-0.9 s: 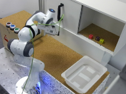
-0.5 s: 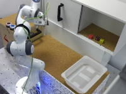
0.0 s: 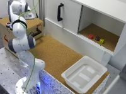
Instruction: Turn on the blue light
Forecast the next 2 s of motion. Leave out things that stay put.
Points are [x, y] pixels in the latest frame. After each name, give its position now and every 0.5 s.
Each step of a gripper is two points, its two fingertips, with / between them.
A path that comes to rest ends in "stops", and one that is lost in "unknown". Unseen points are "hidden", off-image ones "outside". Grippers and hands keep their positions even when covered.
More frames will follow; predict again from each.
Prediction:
gripper: [25, 20]/[18, 21] [17, 17]/[10, 19] [14, 17]/[8, 19] [13, 18]/[11, 19] [13, 22]/[13, 22]

